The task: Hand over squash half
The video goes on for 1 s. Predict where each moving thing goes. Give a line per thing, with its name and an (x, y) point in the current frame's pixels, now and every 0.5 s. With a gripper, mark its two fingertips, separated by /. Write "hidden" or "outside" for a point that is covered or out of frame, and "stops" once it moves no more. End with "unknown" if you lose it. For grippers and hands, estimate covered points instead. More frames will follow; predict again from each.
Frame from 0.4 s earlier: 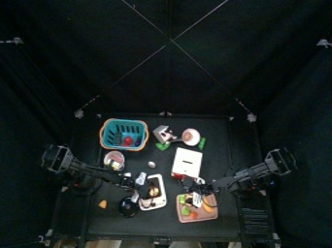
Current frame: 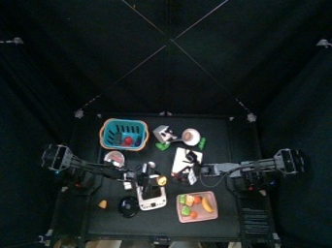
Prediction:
yellow squash half: (161, 181) (168, 169) (172, 169)
robot's left gripper: (164, 175)/(162, 187) (169, 165)/(169, 177) (174, 164)/(174, 176)
robot's right gripper: (174, 178)/(178, 173) (173, 172)/(177, 168) (173, 167)/(178, 164)

